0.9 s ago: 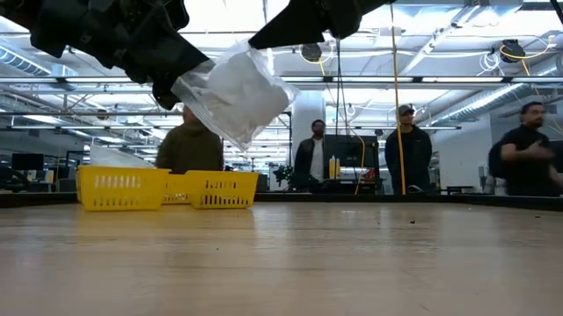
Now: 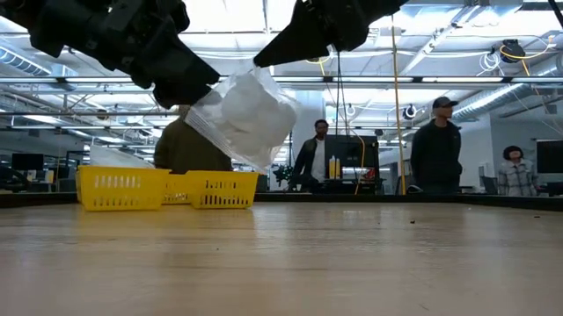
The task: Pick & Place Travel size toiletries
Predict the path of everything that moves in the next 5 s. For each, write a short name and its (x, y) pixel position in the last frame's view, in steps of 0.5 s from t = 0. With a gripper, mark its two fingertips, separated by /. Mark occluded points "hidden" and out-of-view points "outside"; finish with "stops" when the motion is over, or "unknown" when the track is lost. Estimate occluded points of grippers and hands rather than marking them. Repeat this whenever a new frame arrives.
clear plastic bag of cotton balls: (245, 117) (245, 118) (237, 103) (236, 100) (184, 119) (138, 150) (119, 173) stops
robot's left gripper: (222, 100)/(219, 81) (225, 88)/(216, 61) (224, 90)/(215, 64) (219, 93)/(214, 80) (196, 83)/(196, 83) (123, 131)/(123, 131) (119, 156)/(120, 155) (145, 77)/(147, 52) outside (111, 50)/(70, 19) (110, 52)/(69, 26)
robot's right gripper: (254, 58)/(254, 58) (253, 64)/(253, 64) (246, 50)/(246, 50) (244, 45)/(244, 45) (253, 56)/(254, 55) (257, 39)/(263, 39) (257, 39)/(263, 40) (292, 5)/(296, 10) (446, 24)/(431, 37) (490, 37)/(460, 59) (520, 28)/(479, 52)

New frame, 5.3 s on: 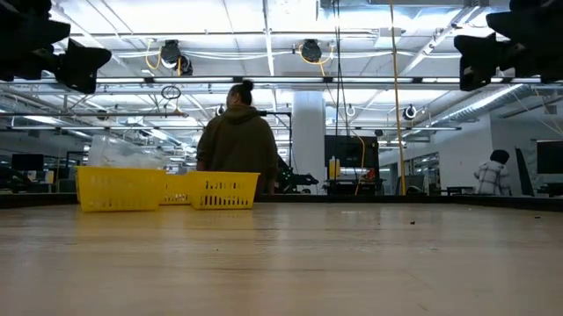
robot's right gripper: (492, 41)/(460, 58) (474, 61)/(450, 74) stops

